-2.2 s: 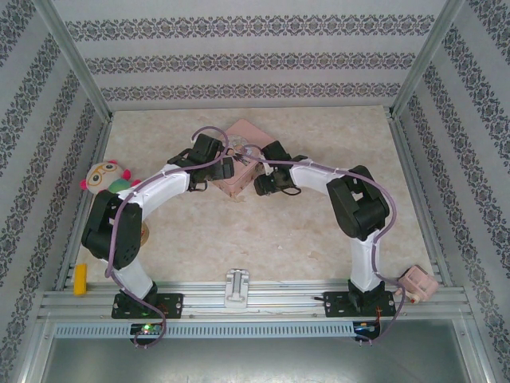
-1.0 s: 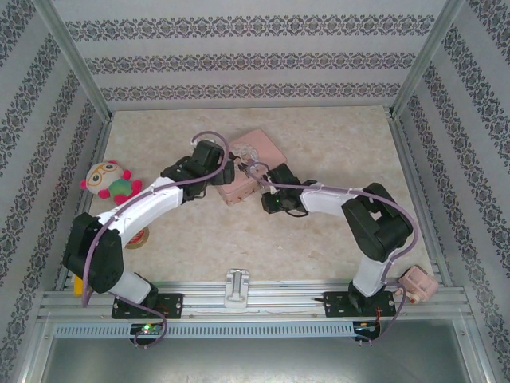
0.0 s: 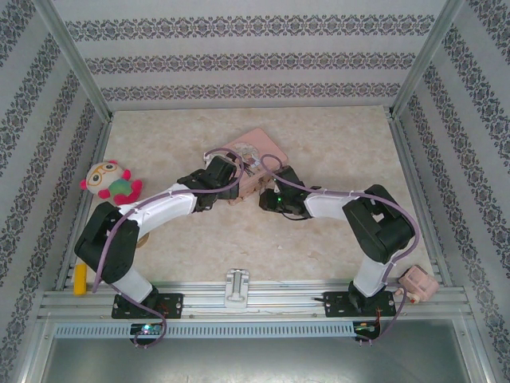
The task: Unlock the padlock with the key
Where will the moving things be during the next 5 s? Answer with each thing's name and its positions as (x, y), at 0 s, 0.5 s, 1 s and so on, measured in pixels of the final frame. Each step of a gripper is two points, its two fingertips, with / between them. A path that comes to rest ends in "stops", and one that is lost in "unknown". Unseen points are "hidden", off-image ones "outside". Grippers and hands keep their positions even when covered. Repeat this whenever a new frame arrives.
small key: hidden hidden hidden (258, 205) (257, 204) (256, 201) (256, 199) (255, 196) (255, 194) stops
robot's right gripper: (262, 203)/(266, 203) (260, 201)/(263, 202) (258, 200)/(262, 201) (258, 198)/(261, 200) (257, 197)/(260, 199) (257, 194)/(260, 197) (257, 190)/(259, 193) (257, 188)/(259, 191) (257, 187)/(259, 190) (257, 186)/(259, 189) (259, 183)/(261, 186)

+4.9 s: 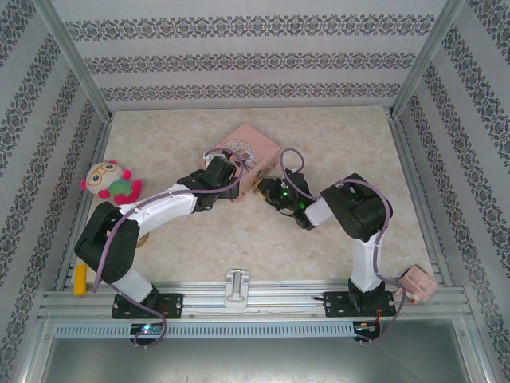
pink tin box: (239, 162) (239, 162) (239, 162) (243, 162) (250, 162) (252, 162) (256, 163) stops
brass padlock: (260, 184) (260, 184) (260, 184) (262, 184) (265, 185) (266, 185) (270, 185) (279, 185) (289, 184) (301, 184) (311, 185)
small key: (255, 191) (256, 190) (256, 190) (258, 191) (261, 193) (262, 194) (265, 194) (274, 192) (283, 191) (293, 192) hidden
robot's left gripper: (203, 182)/(231, 185) (203, 183)/(231, 185) (203, 183)/(231, 185) (203, 183)/(231, 184) (212, 180)/(230, 179) (214, 178)/(231, 178) (214, 177)/(229, 176) (216, 176)/(228, 175) (210, 182)/(221, 181) (201, 178)/(222, 175) (202, 175)/(227, 168)
robot's right gripper: (258, 184)/(260, 187) (259, 183)/(261, 185) (259, 183)/(260, 186) (259, 183)/(261, 186) (264, 188)/(265, 190) (266, 188)/(267, 190) (270, 188)/(272, 190) (272, 187)/(273, 189) (284, 181)/(285, 184) (296, 185)/(298, 188) (308, 196)/(312, 197)

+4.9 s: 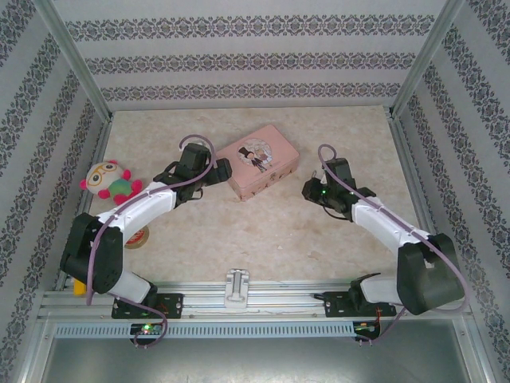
brass padlock: (312, 182) (307, 197) (306, 205) stops
robot's left gripper: (199, 174)/(224, 167) (210, 178)/(233, 168) (210, 178)/(232, 168) (215, 180)/(236, 170) (224, 176)/(241, 168) (223, 171)/(238, 164) (209, 174)/(231, 164) (153, 185)/(183, 181) (140, 191)/(169, 189) (149, 183)/(177, 183) (155, 173)/(181, 175)
robot's right gripper: (306, 190)/(310, 191) (304, 208)/(308, 208) (302, 210)/(314, 209) (297, 162)/(312, 162) (287, 149)/(300, 150) (283, 166)/(296, 167) (290, 177)/(306, 179) (326, 186)/(356, 192) (339, 192)/(369, 198) (349, 185)/(377, 191) (341, 179)/(368, 182)

